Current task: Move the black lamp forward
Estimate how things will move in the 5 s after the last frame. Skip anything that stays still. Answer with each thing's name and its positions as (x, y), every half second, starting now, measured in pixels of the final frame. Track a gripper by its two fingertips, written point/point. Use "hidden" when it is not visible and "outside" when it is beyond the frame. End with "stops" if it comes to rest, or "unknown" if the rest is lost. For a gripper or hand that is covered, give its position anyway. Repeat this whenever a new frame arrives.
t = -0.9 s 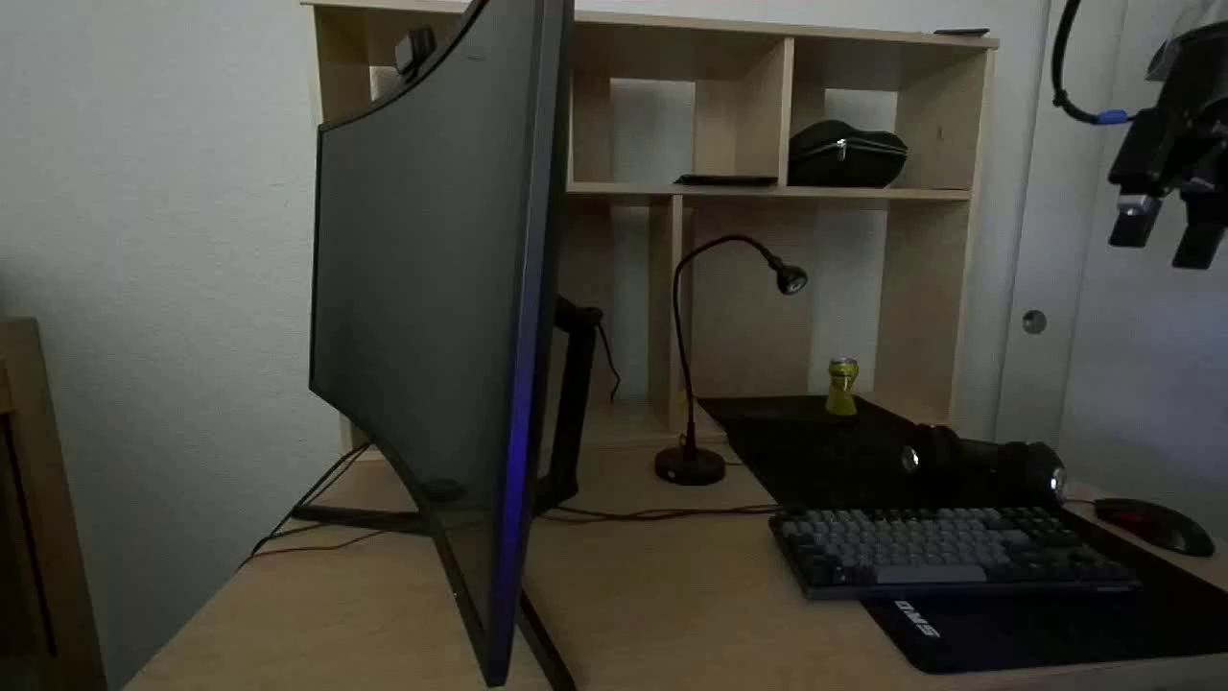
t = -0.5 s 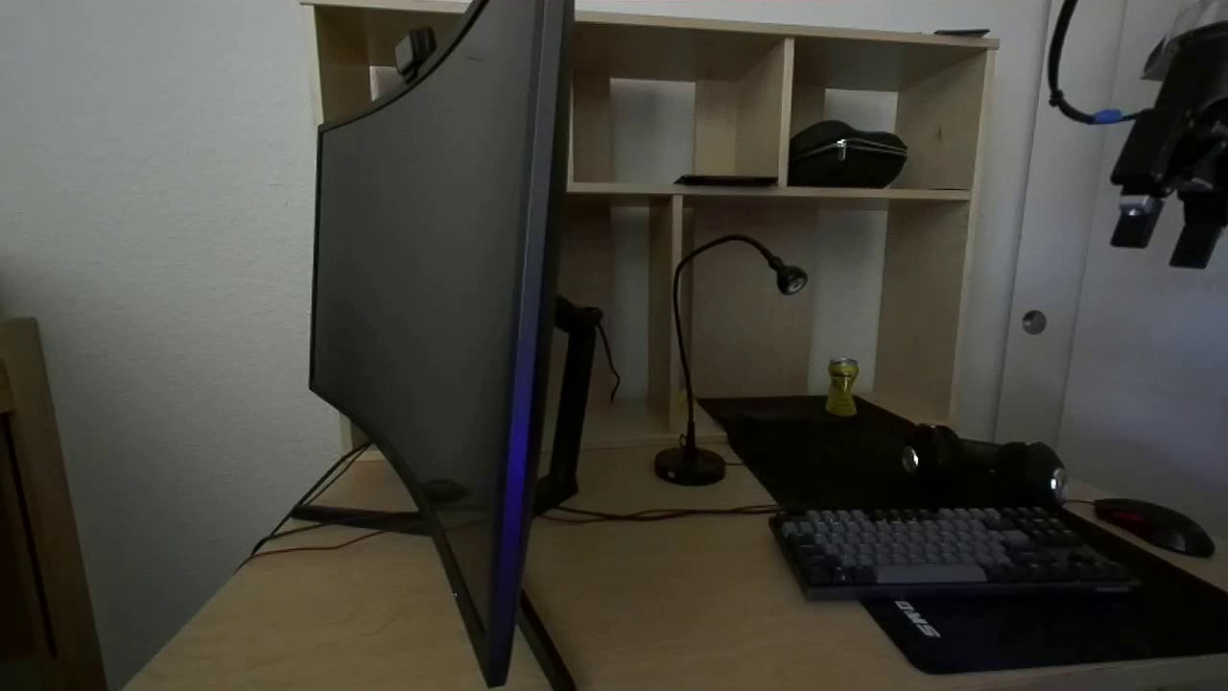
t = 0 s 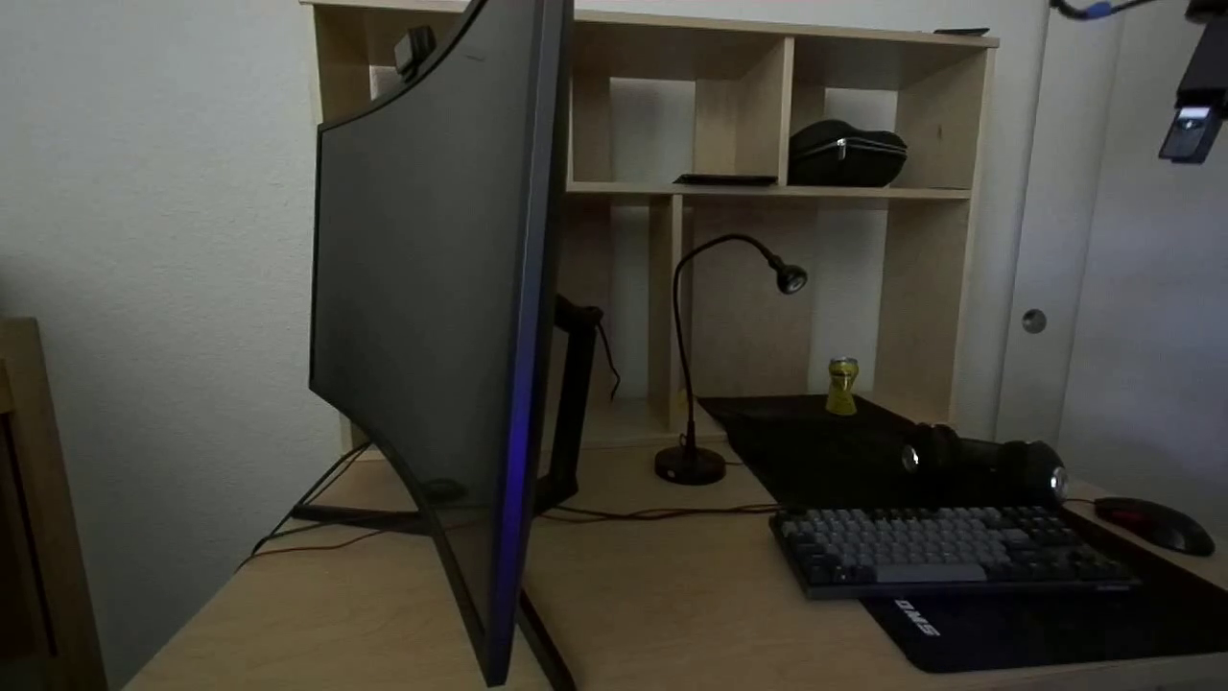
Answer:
gripper: (1183, 167)/(1176, 165) (1123, 101)/(1131, 92) outside (895, 48)/(921, 16) (818, 73)/(823, 45) (784, 189)/(761, 160) (761, 200)/(730, 175) (736, 216)/(699, 200) (727, 217)/(690, 204) (706, 251)/(663, 249) (701, 274)/(656, 275)

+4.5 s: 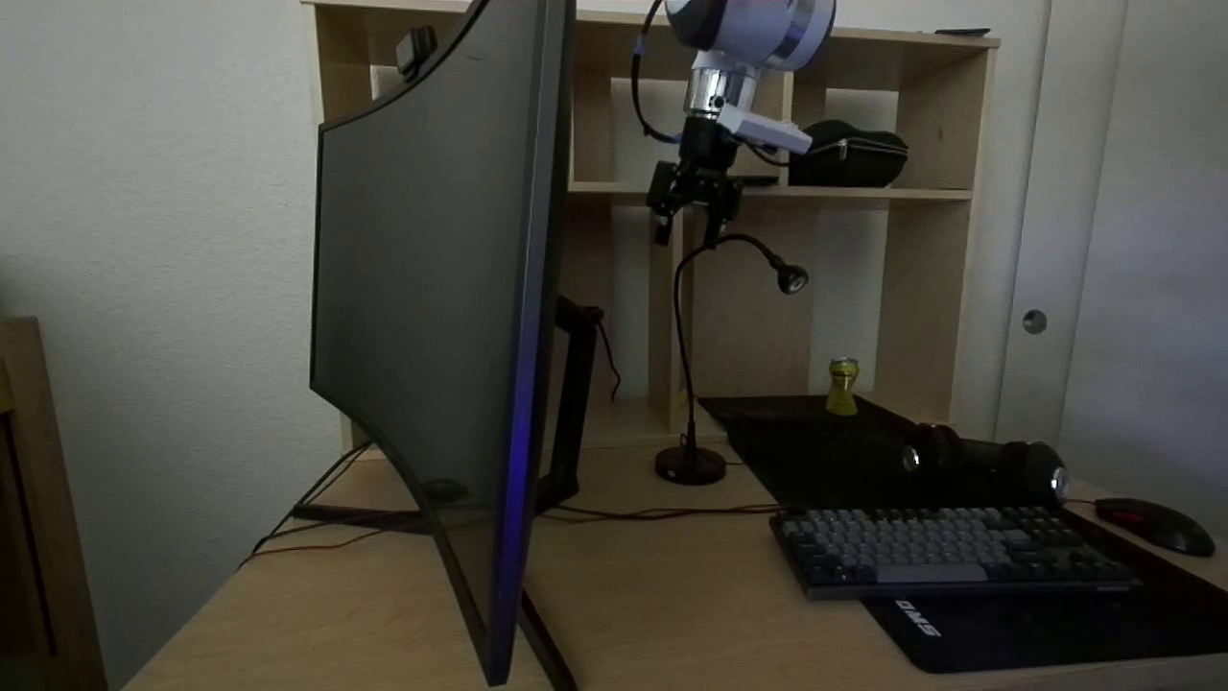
black gooseneck lamp: (710, 369) (712, 369) (714, 369) (719, 369) (737, 374) (753, 378) (739, 372) (748, 353) (761, 376) (774, 403) (737, 411)
gripper: (707, 248)/(665, 245) (701, 273)/(656, 275) (693, 283)/(669, 284) (689, 292)/(685, 292) (720, 296)/(716, 296) (727, 282)/(722, 282) (705, 280)/(700, 279) (726, 252)/(722, 251) (747, 249)/(743, 247) (752, 266)/(748, 263) (661, 291)/(657, 290)

